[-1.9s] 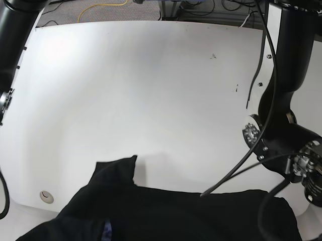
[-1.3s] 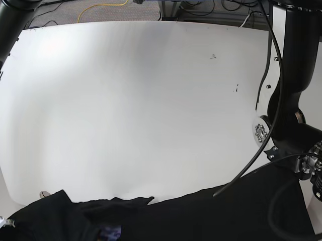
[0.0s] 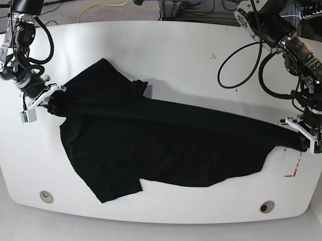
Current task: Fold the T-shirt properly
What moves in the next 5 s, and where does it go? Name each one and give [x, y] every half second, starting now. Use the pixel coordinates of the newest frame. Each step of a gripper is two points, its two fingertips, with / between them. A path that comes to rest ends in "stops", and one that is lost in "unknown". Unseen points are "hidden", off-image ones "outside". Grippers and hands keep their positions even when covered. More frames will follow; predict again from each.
black T-shirt: [158, 137] [166, 126] [167, 119] [161, 143] [167, 169] [180, 196] [179, 211] [174, 212] [176, 200] [158, 155] [176, 123]
robot's left gripper: [305, 148]/[304, 148] [305, 100]/[305, 100] [306, 104]/[306, 104] [311, 161]/[311, 161] [318, 210]/[317, 210] outside outside outside outside [313, 196]/[313, 196] [321, 123]/[321, 123]
robot's right gripper: [61, 113]/[61, 113] [66, 95]/[66, 95] [70, 94]/[70, 94] [60, 129]/[60, 129] [54, 172]/[54, 172] [51, 210]/[50, 210] outside outside [26, 205]/[26, 205] [48, 139]/[47, 139] [65, 95]/[65, 95]

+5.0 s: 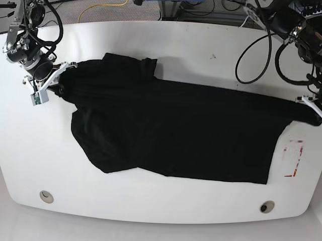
black T-shirt: [176, 123] [169, 119] [184, 157] [176, 195] [186, 208] [194, 213] [189, 204] [172, 181] [165, 147] [175, 123] [182, 101]
robot's left gripper: [321, 123]/[321, 123] [319, 135]/[319, 134] outside outside outside outside outside outside [315, 174]/[315, 174] [321, 115]/[321, 115] [321, 80]/[320, 80]
robot's right gripper: [65, 95]/[65, 95] [62, 111]/[62, 111] [54, 160]/[54, 160] [45, 217]/[45, 217] outside outside outside [35, 192]/[35, 192] [50, 142]/[50, 142] [70, 98]/[70, 98] [80, 75]/[80, 76]

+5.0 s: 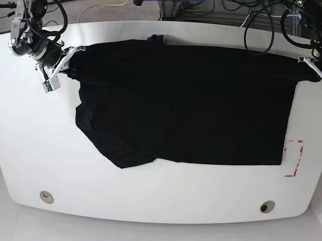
black T-shirt: [182, 101] [182, 102] [179, 94] [177, 96] [174, 98] [174, 99] [174, 101] stops
robot's left gripper: [321, 80]/[320, 80] [321, 80]/[320, 80] [320, 79]/[320, 79] outside [314, 108]/[313, 108] [307, 112]/[307, 112] [301, 116]/[300, 116] [305, 118]/[293, 118] [314, 130]/[302, 130] outside/[313, 136] outside/[313, 132]
robot's right gripper: [80, 75]/[80, 76] [82, 71]/[81, 72] [88, 50]/[88, 50] [91, 47]/[91, 47] [89, 53]/[88, 53] [92, 61]/[92, 61] [92, 67]/[87, 68] [97, 71]/[81, 72] [84, 80]/[67, 79] [84, 108]/[67, 107] [91, 143]/[74, 140]

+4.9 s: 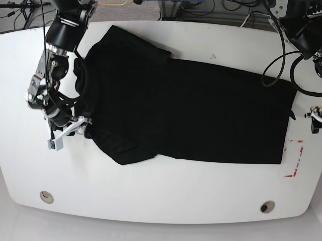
robot's left gripper: outside/[315, 134] outside/[313, 129] outside/[313, 128] outside/[313, 128] outside/[312, 128] outside/[312, 127] [320, 123]/[308, 123] [320, 123]/[307, 123] [320, 123]/[307, 123] [313, 120]/[300, 120] [297, 115]/[293, 115]
robot's right gripper: [91, 138]/[75, 135] [99, 148]/[82, 147] [96, 146]/[81, 144] [118, 149]/[102, 148] [111, 148]/[111, 148] [102, 165]/[102, 165] [97, 173]/[94, 173] [100, 178]/[77, 178] [90, 145]/[68, 146] [105, 105]/[86, 106] [92, 87]/[84, 88]

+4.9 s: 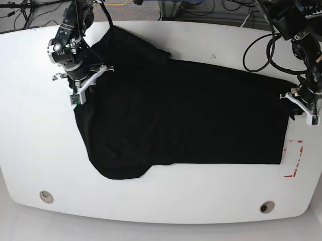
black T-shirt: [173, 107] [173, 107] [173, 107] [173, 107] [171, 109] [161, 104] [156, 102] stops
robot's left gripper: [297, 117]/[293, 117] [303, 113]/[291, 113] [306, 113]/[295, 113] [302, 103]/[291, 104] [293, 103]/[283, 103] [287, 93]/[277, 93] [286, 86]/[274, 85] [292, 95]/[280, 94] [295, 100]/[283, 98] stops
robot's right gripper: [94, 91]/[91, 92] [93, 80]/[74, 80] [87, 72]/[70, 70] [93, 69]/[77, 68] [86, 72]/[84, 72] [69, 70]/[66, 70] [68, 71]/[56, 71] [73, 80]/[51, 81] [72, 63]/[54, 59] [80, 47]/[65, 41] [93, 43]/[79, 37]

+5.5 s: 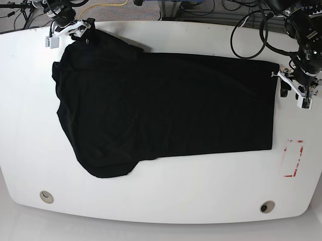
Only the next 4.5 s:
black T-shirt: [156, 101] [156, 101] [156, 102] [157, 105] [159, 109] stops
robot's left gripper: [296, 100]/[284, 98] [297, 100]/[284, 98] [302, 101]/[289, 99] [302, 101]/[289, 99] [301, 101]/[289, 99] [301, 101]/[289, 99] [302, 105]/[289, 103] [294, 103]/[281, 101] [294, 102]/[281, 101] [292, 96]/[277, 95]
robot's right gripper: [96, 44]/[83, 39] [96, 44]/[89, 41] [92, 45]/[91, 45] [87, 69]/[87, 69] [81, 93]/[80, 93] [83, 105]/[73, 104] [72, 86]/[59, 87] [64, 80]/[48, 81] [69, 81]/[53, 81] [69, 81]/[64, 81]

